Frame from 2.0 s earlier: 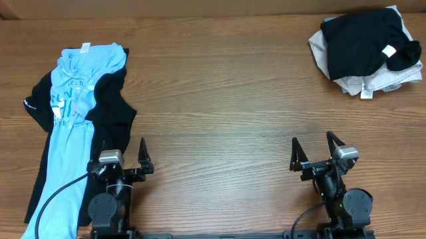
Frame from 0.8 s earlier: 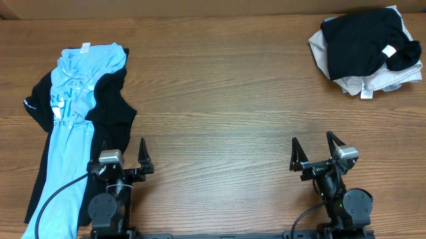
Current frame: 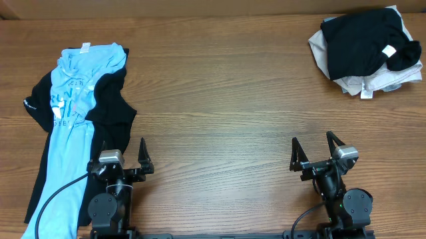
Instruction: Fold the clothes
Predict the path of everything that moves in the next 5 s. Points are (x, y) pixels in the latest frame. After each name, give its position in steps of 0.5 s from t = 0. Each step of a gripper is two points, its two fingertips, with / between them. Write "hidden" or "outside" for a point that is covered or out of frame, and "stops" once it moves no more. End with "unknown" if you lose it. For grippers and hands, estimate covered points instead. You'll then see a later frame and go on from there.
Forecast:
light blue printed T-shirt: (72, 131) (72, 131) (72, 131) (72, 131) (72, 131) (72, 131) (72, 131) (72, 131) (71, 131) (84, 125) (165, 114)
robot's left gripper: (106, 144)/(140, 140) (106, 144)/(140, 140) (97, 138)/(137, 138) (74, 105)/(120, 104) (80, 59)/(124, 61) (47, 38)/(82, 33) (52, 68)/(70, 61) (63, 77)/(78, 69) (69, 68)/(69, 68) (72, 20)/(72, 20) (206, 39)/(206, 39)
robot's right gripper: (295, 138)/(327, 133) (295, 138)/(328, 132) (294, 138)/(328, 126) (308, 109)/(347, 96) (295, 55)/(332, 51) (277, 68)/(308, 68) (280, 78)/(304, 78) (280, 83)/(304, 83) (280, 81)/(304, 81) (286, 80)/(304, 81) (343, 78)/(364, 85)

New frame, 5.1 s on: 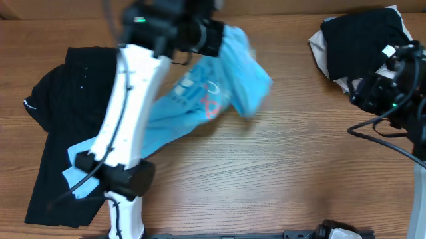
light blue printed T-shirt: (181, 112) (197, 108) (221, 121) (245, 133) (254, 138) (254, 138) (254, 138) (254, 138) (253, 132) (249, 123) (234, 111)
robot's left gripper: (222, 46)/(223, 46) (262, 47)/(263, 47) (308, 97)/(309, 97) (279, 40)/(304, 57) (174, 9)/(217, 21) (133, 59)/(178, 64) (147, 93)/(177, 93) (163, 118)/(180, 118) (174, 121)/(174, 121) (171, 67)/(171, 67) (168, 54)/(168, 54)
robot's right gripper: (350, 81)/(371, 88) (361, 87)/(382, 96) (399, 97)/(420, 112) (399, 97)/(420, 112) (386, 104)/(404, 118) (359, 112)/(377, 123) (350, 116)/(367, 127) (349, 113)/(366, 124) (350, 111)/(366, 121) (350, 112)/(365, 122) (303, 131)/(316, 138)

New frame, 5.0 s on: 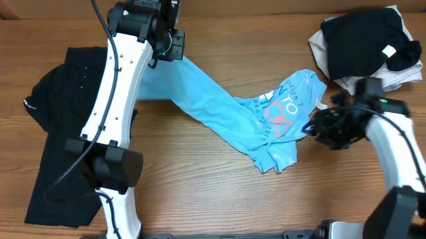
light blue printed T-shirt: (234, 111) (228, 109) (224, 108) (224, 108) (222, 106) (213, 91) (217, 91) (223, 105) (227, 120) (234, 124) (233, 124)
robot's left gripper: (168, 54)/(168, 54) (150, 51)/(150, 51) (148, 51)/(148, 51) (148, 51)/(148, 51) (147, 57)/(147, 57) (113, 39)/(114, 39) (94, 36)/(94, 36) (86, 48)/(86, 48) (104, 65)/(104, 65) (139, 70)/(139, 70) (132, 74)/(160, 71)
robot's right gripper: (303, 131)/(316, 138) (274, 150)/(288, 153) (260, 153)/(274, 153) (264, 157)/(273, 157) (284, 151)/(284, 151) (364, 96)/(364, 96) (396, 102)/(396, 102) (420, 110)/(420, 110) (396, 109)/(397, 109) (357, 95)/(357, 95) (333, 79)/(345, 85)

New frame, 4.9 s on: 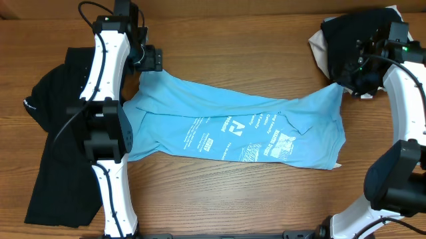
robot's left gripper: (133, 71)/(160, 69) (134, 95)/(155, 91) (137, 109)/(153, 105) (134, 102)/(147, 98) (135, 103)/(145, 101) (139, 107)/(143, 106) (134, 93)/(134, 93) (125, 67)/(125, 67) stops
robot's right gripper: (335, 81)/(344, 84) (328, 79)/(343, 87) (327, 80)/(343, 87) (327, 80)/(343, 87) (327, 80)/(343, 88) (327, 80)/(343, 88) (326, 81)/(342, 88) (320, 91)/(338, 100) (295, 114)/(311, 124) (298, 123)/(310, 132) (299, 117)/(308, 125)

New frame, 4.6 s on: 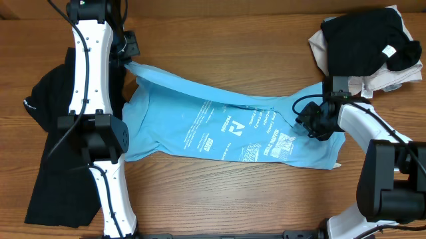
light blue printed T-shirt: (231, 122) (231, 122) (231, 122) (231, 122) (231, 122) (231, 122) (227, 116) (223, 121) (221, 137) (218, 153) (216, 140)
robot's left gripper: (126, 64)/(126, 64) (126, 64)/(126, 64) (126, 63)/(126, 63) (126, 63)/(126, 63) (126, 63)/(126, 63) (126, 63)/(126, 63) (124, 57)/(124, 57) (80, 11)/(80, 11) outside outside (36, 41)/(36, 41)
robot's right gripper: (298, 121)/(310, 131) (299, 116)/(308, 124) (293, 115)/(304, 123) (287, 116)/(298, 123) (288, 123)/(300, 130) (291, 121)/(297, 124) (308, 112)/(308, 112) (413, 54)/(413, 55) outside outside (404, 23)/(404, 23)

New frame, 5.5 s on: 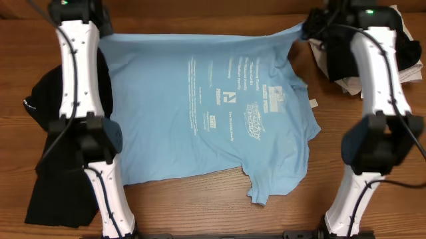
light blue printed T-shirt: (213, 108) (214, 116) (217, 123) (219, 130) stops
robot's left gripper: (88, 35)/(88, 35) (102, 53)/(102, 53) (100, 73)/(100, 73) (114, 107)/(114, 106) (115, 107)/(115, 107) (122, 101)/(122, 101) (126, 106)/(126, 106) (125, 108)/(125, 108) (115, 111)/(134, 108) (79, 69)/(115, 60) (53, 83)/(99, 70)
robot's right gripper: (304, 31)/(304, 31) (303, 42)/(303, 42) (314, 63)/(314, 63) (305, 108)/(305, 108) (299, 72)/(313, 75) (293, 58)/(307, 59) (293, 68)/(299, 68) (303, 65)/(305, 65) (299, 66)/(310, 69) (326, 29)/(356, 34) (335, 88)/(376, 91)

